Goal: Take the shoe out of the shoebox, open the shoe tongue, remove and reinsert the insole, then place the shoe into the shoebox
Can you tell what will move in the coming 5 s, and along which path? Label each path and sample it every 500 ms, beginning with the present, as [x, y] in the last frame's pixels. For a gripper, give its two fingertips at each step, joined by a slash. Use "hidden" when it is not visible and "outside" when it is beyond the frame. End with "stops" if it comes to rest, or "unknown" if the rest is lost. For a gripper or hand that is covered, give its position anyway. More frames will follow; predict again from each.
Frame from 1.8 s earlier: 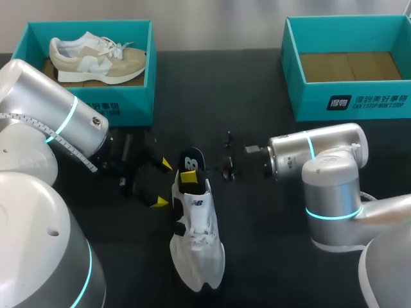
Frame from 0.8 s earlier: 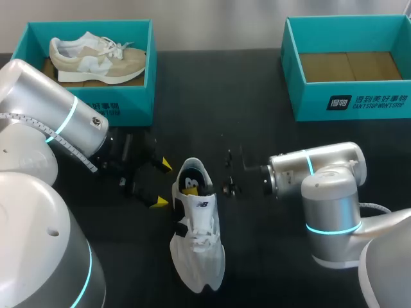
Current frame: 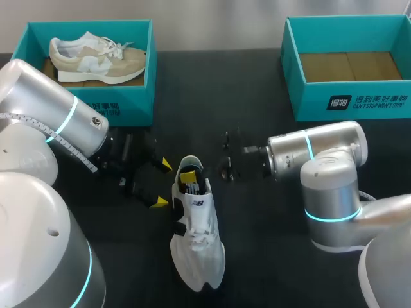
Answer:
robot's left gripper: [168, 177]/[165, 206] [168, 177]/[165, 206] [168, 177]/[165, 206] [168, 177]/[165, 206] [168, 177]/[165, 206] [168, 176]/[165, 206] [164, 175]/[160, 206] [151, 173]/[146, 203] [131, 166]/[120, 196] [105, 147]/[86, 176] [83, 128]/[61, 156]
robot's right gripper: [181, 183]/[181, 182] [180, 196]/[180, 195] [179, 189]/[180, 185] [183, 185]/[183, 185] [180, 192]/[181, 191] [181, 183]/[184, 176] [185, 181]/[189, 175] [201, 172]/[205, 169] [204, 152]/[211, 151] [203, 138]/[203, 138] [186, 138]/[186, 138]

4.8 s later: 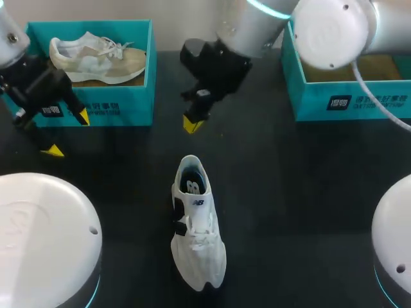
robot's left gripper: [85, 130]/[63, 158] [84, 128]/[61, 156] [64, 124]/[40, 149] [67, 121]/[42, 144] stops
robot's right gripper: [188, 135]/[188, 135] [185, 136]/[185, 136] [181, 167]/[181, 167] [180, 167]/[180, 167] [190, 182]/[190, 182] [197, 183]/[197, 183] [197, 194]/[197, 194] [195, 197]/[195, 197] [205, 199]/[205, 199] [203, 194]/[203, 194] [208, 193]/[208, 193]

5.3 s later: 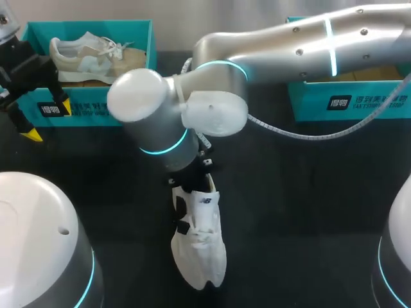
robot's right gripper: [205, 197]/[205, 197] [201, 192]/[201, 192] [203, 206]/[203, 206] [194, 199]/[194, 199] [190, 204]/[190, 204] [192, 198]/[192, 198] [198, 203]/[198, 203] [184, 207]/[202, 205] [173, 209]/[209, 203] [173, 214]/[210, 209] [174, 223]/[213, 219]

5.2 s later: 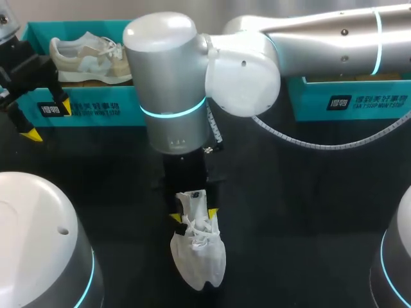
robot's right gripper: [182, 224]/[208, 220] [191, 217]/[196, 216] [195, 213]/[201, 211] [200, 208]/[206, 206] [199, 204]/[205, 201] [193, 198]/[211, 178] [196, 205]/[203, 172] [195, 180]/[192, 145] [192, 177]/[186, 147] [196, 182]/[192, 155] [194, 183]/[190, 162]

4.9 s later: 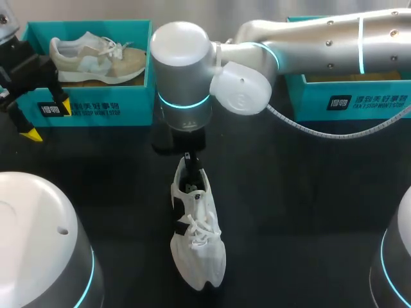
white and black sneaker: [198, 223] [198, 223] [198, 220] [210, 195] [223, 163] [249, 130] [293, 93] [338, 57] [372, 22] [372, 17] [375, 9]
black insole with white logo: [197, 227] [197, 227] [198, 223] [210, 198] [223, 166] [230, 148] hidden hidden hidden hidden hidden
robot's right gripper: [195, 185]/[191, 160] [191, 183]/[189, 168] [193, 176]/[192, 171] [210, 144]/[209, 139] [212, 129]/[212, 124] [247, 71]/[248, 66] [278, 44]/[277, 39] [316, 19]/[316, 14] outside outside outside

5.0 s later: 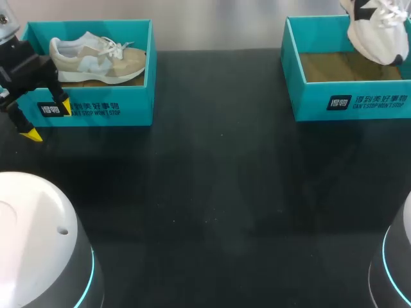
white and black sneaker: [375, 9] [367, 12] [353, 19] [356, 23] [353, 19] [360, 19] [363, 28] [363, 31] [365, 34] [364, 46] [363, 55]
robot's right gripper: outside outside outside outside [402, 0]/outside outside outside outside outside outside outside

